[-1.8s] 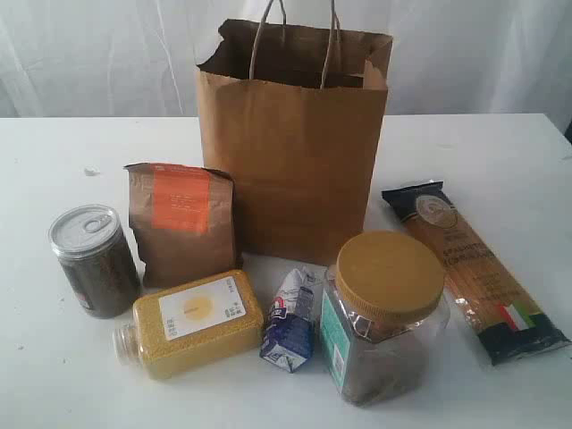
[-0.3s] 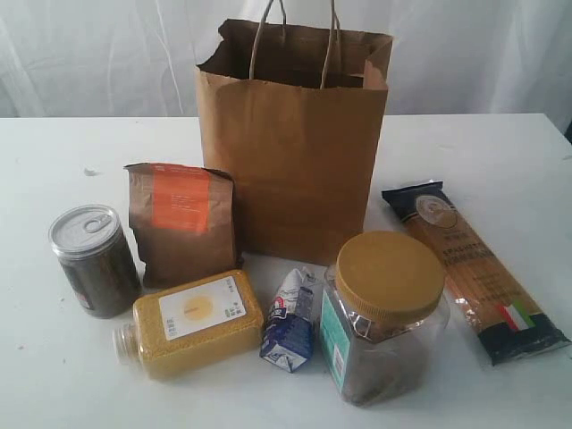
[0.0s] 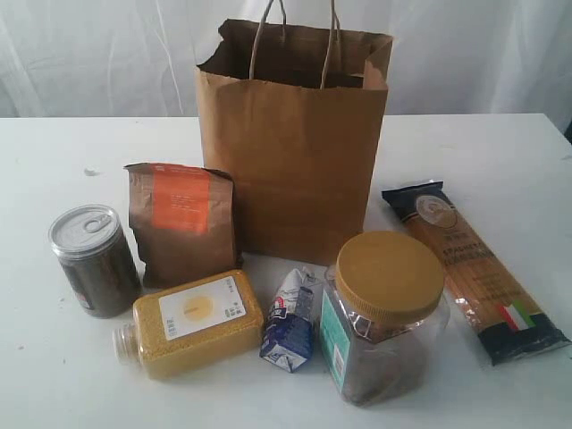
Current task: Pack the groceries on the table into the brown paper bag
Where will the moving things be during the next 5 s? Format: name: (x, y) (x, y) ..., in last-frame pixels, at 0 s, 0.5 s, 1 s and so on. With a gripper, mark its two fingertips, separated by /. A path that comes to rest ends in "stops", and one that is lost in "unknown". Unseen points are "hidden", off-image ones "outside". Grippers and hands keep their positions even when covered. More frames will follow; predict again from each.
dark can with silver lid: (95, 261) (95, 261) (95, 261) (95, 261) (95, 261) (95, 261) (95, 261) (83, 256) (62, 252) (52, 246) (113, 108)
robot's left gripper: outside outside outside (43, 177)/(46, 178) (69, 121)/(88, 129) (65, 126)/(138, 150) (83, 156)/(149, 182) (84, 156)/(137, 181) (59, 136)/(115, 163) (53, 143)/(111, 166) outside

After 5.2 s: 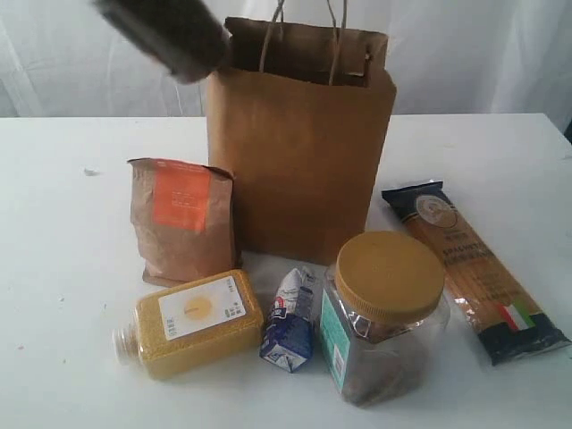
dark can with silver lid: (156, 23) hidden (292, 5) hidden (252, 10) (258, 28) (259, 52) (258, 55) (258, 55) hidden hidden

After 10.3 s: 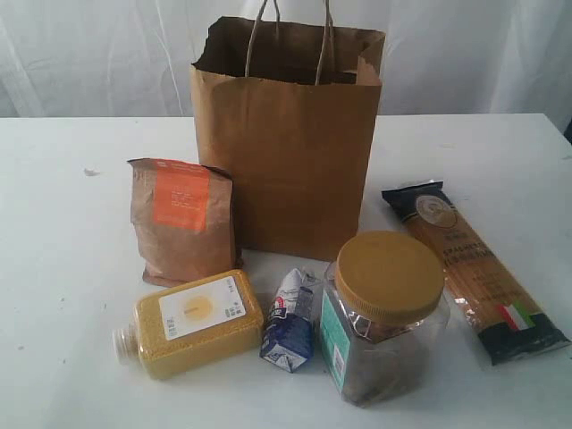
robot's right gripper: outside outside outside outside outside outside outside outside outside outside (442, 361)/(442, 361)

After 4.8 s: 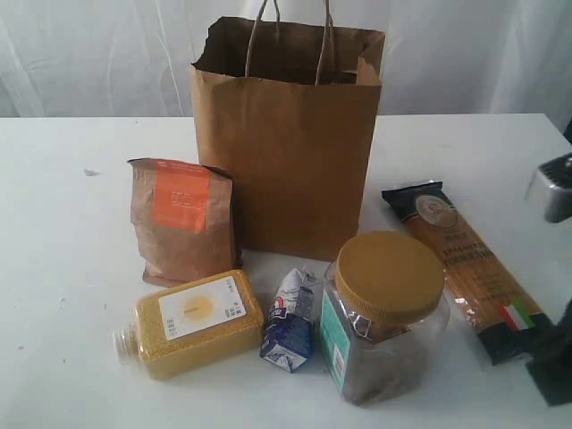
clear jar with gold lid: (382, 317) (385, 316) (406, 300) (432, 278) (427, 269) (425, 267) (424, 267) (422, 266) (425, 257) (429, 245) (425, 241)
robot's right gripper: (539, 366)/(539, 365) (261, 376)/(262, 376) (339, 356)/(339, 356) (485, 301)/(485, 301) (410, 333)/(411, 333) (480, 328)/(481, 328) (441, 328)/(441, 328) (508, 260)/(508, 260) (386, 297)/(387, 297) (443, 290)/(443, 290) (456, 288)/(456, 288)

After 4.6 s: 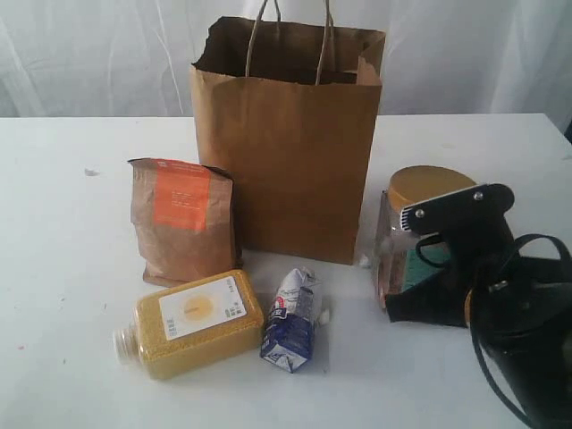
robot's right gripper: (458, 272)/(459, 272) (442, 303)/(443, 303) (438, 379)/(454, 372) (353, 289)/(354, 289) outside (424, 397)/(471, 369) (369, 374)/(447, 323) (360, 326)/(434, 282) (377, 291)/(454, 250) (426, 295)/(509, 266) (398, 294)/(477, 261)

